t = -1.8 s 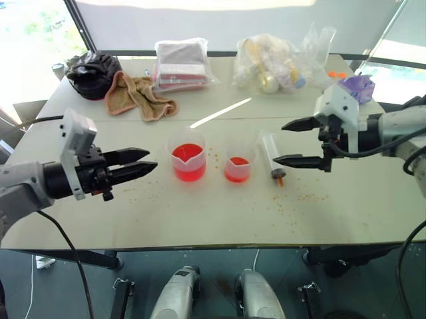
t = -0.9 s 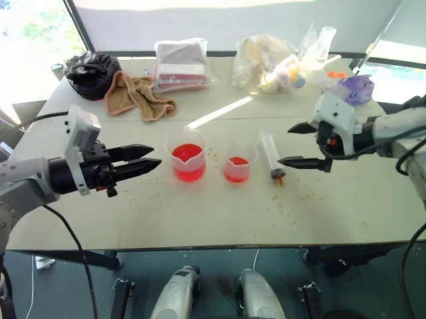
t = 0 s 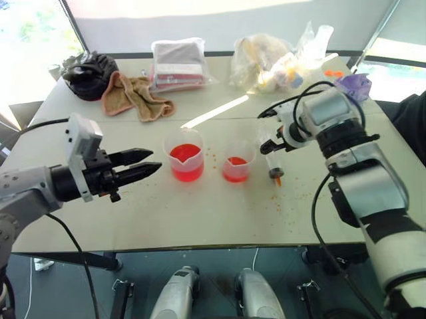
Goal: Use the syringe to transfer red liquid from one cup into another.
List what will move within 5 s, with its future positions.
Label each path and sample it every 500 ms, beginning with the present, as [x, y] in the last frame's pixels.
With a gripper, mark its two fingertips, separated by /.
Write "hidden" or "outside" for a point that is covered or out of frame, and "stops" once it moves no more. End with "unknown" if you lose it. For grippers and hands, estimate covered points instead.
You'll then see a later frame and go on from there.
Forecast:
clear syringe with orange tip: [271, 156] [274, 150] [217, 74] [177, 73] [168, 102] [169, 113] [170, 121] [173, 130] [173, 132] [174, 130] [176, 127]
left gripper: [162, 164]/[154, 152] [161, 163]/[152, 151] [140, 107]/[130, 96] [130, 74]/[120, 64] [148, 84]/[139, 73] [160, 97]/[152, 86] [169, 104]/[161, 93] [178, 110]/[170, 100] [176, 108]/[171, 102] [177, 103]/[172, 99] [179, 98]/[174, 94]
right gripper: [260, 151]/[280, 136] [262, 152]/[273, 138] [201, 66]/[223, 59] [162, 72]/[186, 64] [154, 106]/[176, 96] [156, 116]/[176, 105] [155, 124]/[175, 112] [159, 131]/[178, 120] [160, 134]/[180, 123] [162, 133]/[181, 122] [164, 131]/[184, 121]

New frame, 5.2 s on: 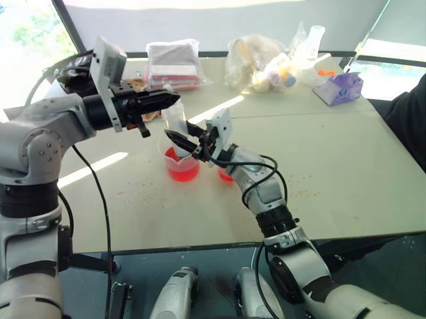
clear syringe with orange tip: [176, 126] [176, 125] [173, 122] [175, 106] [207, 72] [232, 91] [235, 99] [235, 99] [234, 100] [234, 105] [233, 110]
left gripper: [180, 96]/[175, 92] [180, 94]/[175, 90] [177, 94]/[169, 85] [155, 95]/[141, 82] [155, 92]/[140, 81] [198, 73]/[186, 62] [218, 71]/[207, 59] [223, 66]/[212, 56] [226, 63]/[215, 51] [229, 68]/[222, 56] [231, 77]/[226, 68]
right gripper: [164, 130]/[184, 121] [164, 131]/[184, 122] [161, 129]/[181, 119] [163, 113]/[184, 102] [192, 78]/[216, 68] [218, 98]/[242, 88] [221, 107]/[244, 98] [221, 107]/[244, 98] [219, 110]/[242, 100] [219, 112]/[242, 102] [218, 114]/[241, 104]

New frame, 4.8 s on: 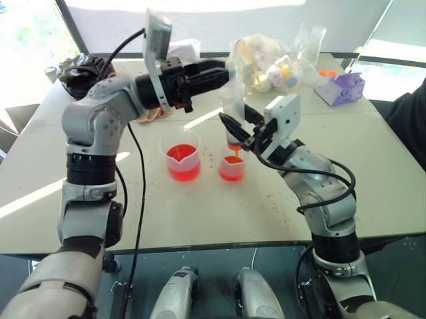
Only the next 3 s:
clear syringe with orange tip: [234, 108] [232, 113] [232, 115] [234, 103] [245, 113] [262, 143] [268, 165]
left gripper: [232, 74]/[227, 64] [228, 81]/[226, 74] [228, 87]/[223, 78] [206, 86]/[197, 76] [188, 105]/[178, 95] [183, 141]/[174, 130] [180, 164]/[171, 153]
right gripper: [218, 114]/[242, 104] [217, 116]/[240, 106] [217, 116]/[240, 106] [218, 104]/[242, 94] [229, 113]/[251, 102] [247, 141]/[264, 129] [254, 163]/[274, 148]

